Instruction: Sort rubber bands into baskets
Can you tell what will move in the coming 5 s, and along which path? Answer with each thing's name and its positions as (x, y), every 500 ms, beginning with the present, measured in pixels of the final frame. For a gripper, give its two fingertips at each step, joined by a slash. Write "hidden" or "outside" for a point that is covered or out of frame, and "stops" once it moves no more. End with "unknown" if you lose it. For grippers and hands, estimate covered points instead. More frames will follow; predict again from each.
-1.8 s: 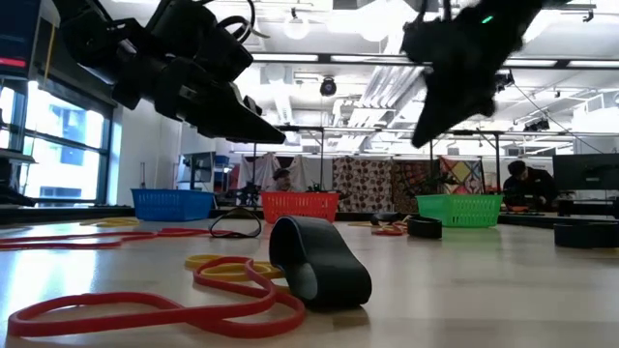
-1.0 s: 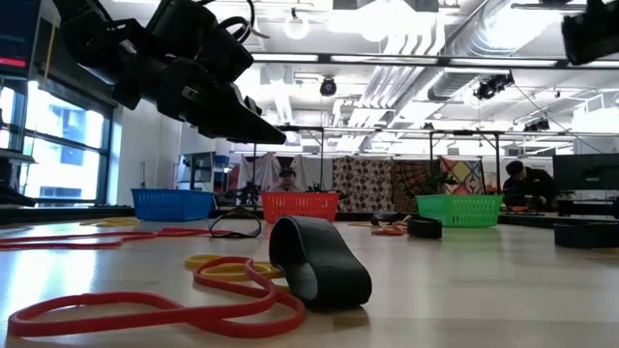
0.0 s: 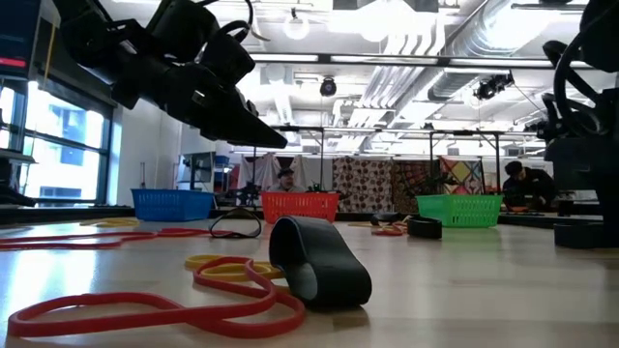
yellow rubber band: hidden hidden (545, 174) (432, 119) (385, 126) (339, 132) (320, 160) (313, 177) hidden hidden hidden
robot's left gripper: (285, 144)/(284, 143) (285, 143)/(284, 142) (285, 143)/(284, 142) (286, 143)/(284, 142) (287, 142)/(287, 142) (271, 152)/(271, 152) (256, 170)/(256, 170) stops
robot's right gripper: outside outside (535, 117)/(535, 117) (428, 74)/(428, 74) (348, 74)/(348, 74) (333, 103)/(333, 103) (318, 142)/(318, 142) (312, 151)/(318, 152) (308, 149)/(315, 150) (303, 145)/(303, 145) (300, 133)/(300, 133)

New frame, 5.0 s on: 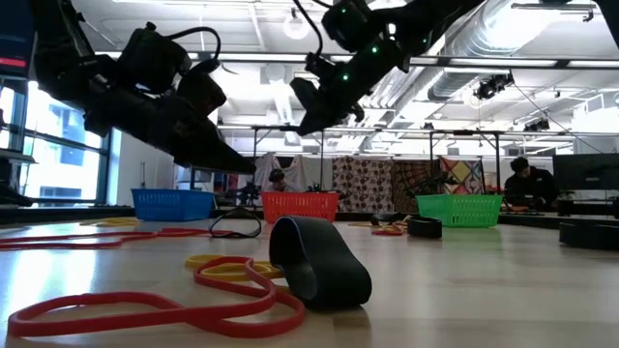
robot's left gripper: (255, 171)/(255, 171) (244, 188)/(244, 188) (212, 198)/(212, 198) (131, 183)/(129, 183) (102, 215)/(96, 216) (95, 232)/(89, 235) (96, 233)/(90, 235) (105, 231)/(97, 233) (104, 236)/(100, 237) (133, 198)/(133, 198) (140, 215)/(137, 216)
robot's right gripper: (300, 133)/(300, 133) (292, 141)/(292, 141) (311, 129)/(311, 129) (349, 116)/(349, 116) (353, 112)/(353, 112) (353, 112)/(353, 112) (354, 113)/(354, 113) (353, 112)/(353, 112) (354, 113)/(354, 113) (355, 115)/(355, 115) (354, 119)/(354, 119)

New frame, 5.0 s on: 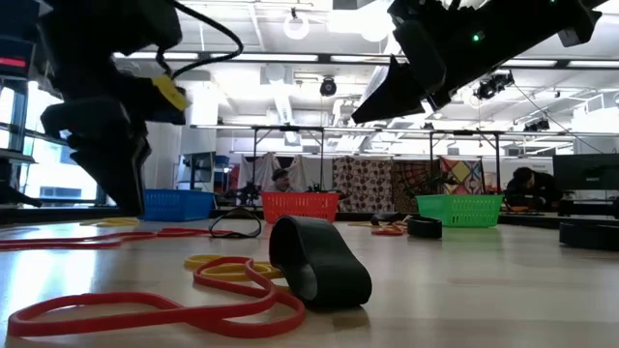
red rubber band: (72, 241) (72, 241) (73, 240) (93, 227) (135, 196) (171, 167) (191, 158) (187, 178) hidden hidden hidden
robot's left gripper: (140, 215)/(137, 216) (136, 225)/(132, 226) (138, 240)/(132, 243) (150, 213)/(150, 213) (193, 119)/(193, 119) (200, 92)/(200, 92) (204, 109)/(204, 109) (190, 147)/(190, 147) (189, 177)/(189, 177) (182, 192)/(182, 192) (179, 190)/(182, 192)
robot's right gripper: (354, 119)/(354, 119) (354, 127)/(354, 127) (354, 127)/(354, 127) (354, 127)/(354, 127) (354, 127)/(354, 127) (354, 128)/(354, 128) (355, 138)/(355, 138) (355, 160)/(355, 160) (358, 158)/(358, 158) (364, 154)/(364, 154) (366, 153)/(366, 153)

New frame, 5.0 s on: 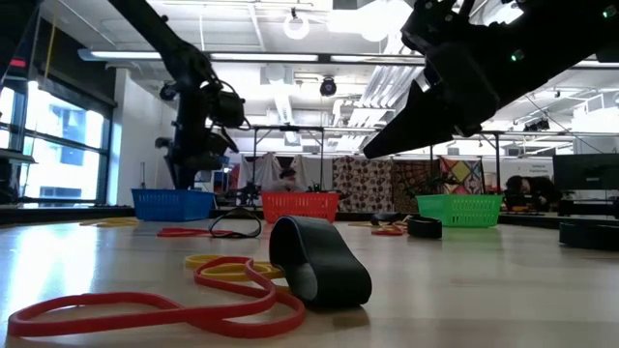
robot's left gripper: (179, 190)/(182, 192) (203, 173)/(206, 176) (275, 154)/(275, 154) (255, 123)/(255, 123) (183, 80)/(183, 80) (179, 75)/(179, 75) (163, 82)/(160, 81) (176, 133)/(149, 127) (196, 208)/(171, 216) (202, 244)/(177, 257) (219, 249)/(196, 261)

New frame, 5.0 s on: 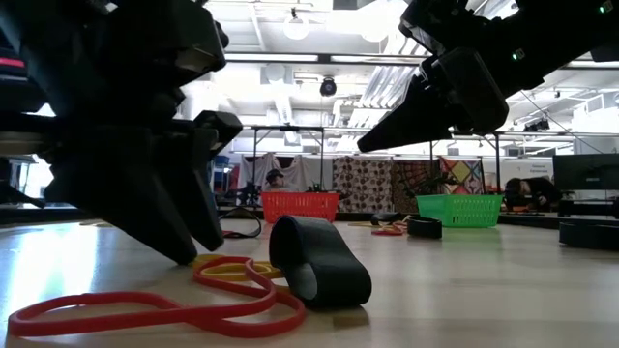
yellow rubber band: (240, 271) (244, 271) (266, 172) (283, 131) (292, 145) (297, 179) (298, 196) hidden hidden hidden hidden
wide black rubber band: (319, 264) (319, 264) (308, 261) stops
robot's left gripper: (219, 249)/(196, 261) (204, 256)/(202, 257) (264, 119)/(264, 119) (290, 103)/(290, 103) (297, 110)/(297, 110) (302, 160)/(302, 160) (297, 184)/(297, 184) (298, 188)/(299, 188) (302, 172)/(304, 173) (310, 136)/(310, 136) (298, 87)/(298, 87)
robot's right gripper: (360, 146)/(360, 146) (360, 146)/(360, 146) (359, 145)/(359, 145) (359, 144)/(359, 144) (359, 144)/(359, 144) (359, 144)/(359, 144) (359, 145)/(359, 145) (359, 145)/(359, 145) (361, 148)/(361, 148) (360, 148)/(360, 148) (426, 185)/(426, 185)

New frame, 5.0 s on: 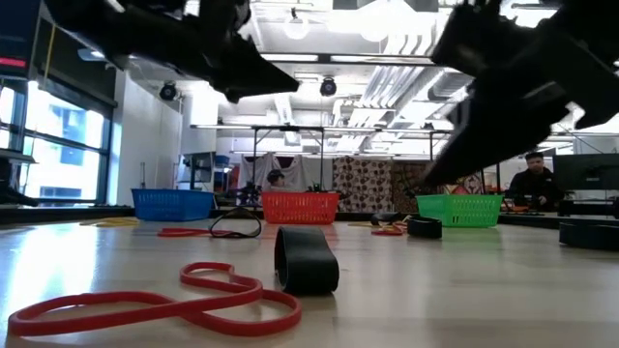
black rubber band: (389, 218) (389, 218) (389, 218) (389, 218) (388, 218) (383, 209) (388, 168) (427, 152) (444, 160) (456, 183) (465, 204)
robot's left gripper: (298, 87)/(298, 87) (296, 72)/(296, 72) (296, 72)/(296, 72) (296, 73)/(296, 73) (294, 79)/(294, 79) (294, 80)/(294, 80) (292, 84)/(292, 84) stops
robot's right gripper: (426, 185)/(426, 185) (445, 178)/(447, 177) (387, 188)/(399, 186) (387, 211)/(402, 209) (385, 223)/(393, 221) (382, 213)/(383, 213) (380, 158)/(380, 158) (421, 142)/(421, 142) (444, 155)/(444, 155) (460, 194)/(460, 194) (456, 202)/(458, 202)

